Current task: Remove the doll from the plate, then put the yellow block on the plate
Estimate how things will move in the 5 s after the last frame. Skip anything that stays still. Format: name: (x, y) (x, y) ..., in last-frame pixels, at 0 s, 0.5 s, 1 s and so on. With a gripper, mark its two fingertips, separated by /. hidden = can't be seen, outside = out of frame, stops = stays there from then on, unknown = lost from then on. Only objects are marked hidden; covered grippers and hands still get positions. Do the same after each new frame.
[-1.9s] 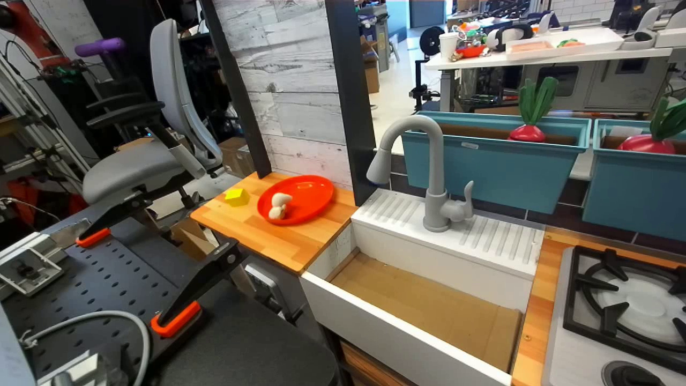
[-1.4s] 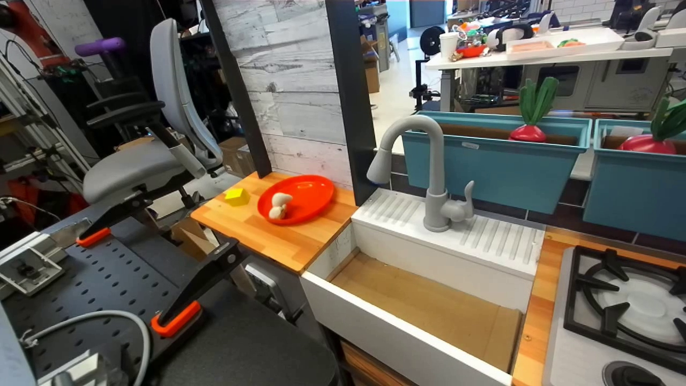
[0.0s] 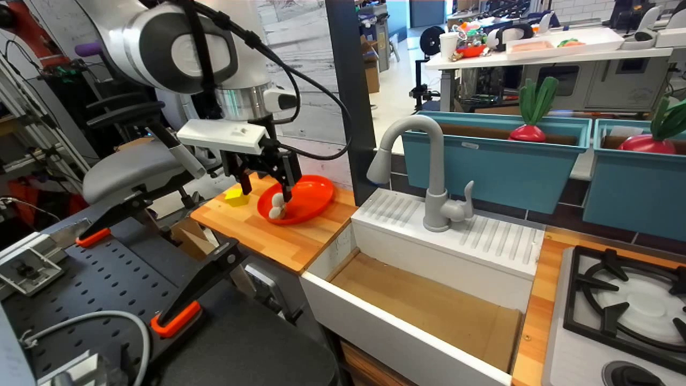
small white doll: (280, 206) (279, 205) (278, 205) (273, 204) (249, 198) (230, 196) (232, 207) (239, 209) stops
gripper: (286, 199)/(249, 193) (302, 202)/(267, 196) (297, 205)/(274, 202) (283, 200)/(277, 199) (256, 183)/(252, 182) (238, 193)/(234, 193) (240, 206)/(235, 206) (251, 207)/(237, 206) (258, 205)/(225, 201) (255, 201)/(219, 197) (255, 202)/(219, 197)

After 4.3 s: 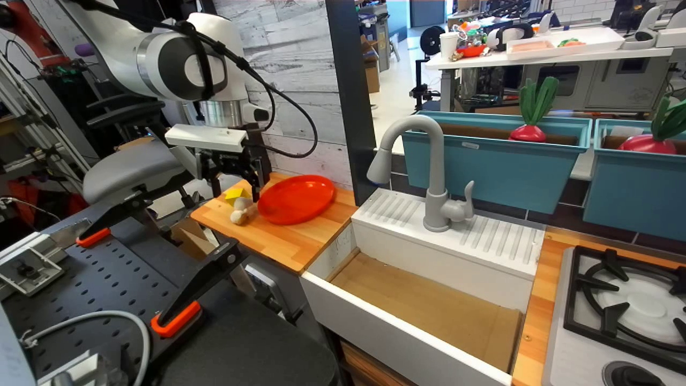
yellow block: (237, 196) (237, 196) (237, 196) (237, 196) (237, 196) (237, 195) (238, 194) (241, 186) (258, 180) (281, 189) (294, 201)
gripper: (256, 201)/(220, 197) (255, 201)/(219, 197) (248, 197)/(214, 193) (243, 187)/(211, 184) (245, 189)/(214, 188) (248, 197)/(225, 196) (247, 196)/(232, 196) (248, 189)/(233, 188) (263, 176)/(249, 175) (287, 191)/(273, 189) (299, 203)/(285, 200)

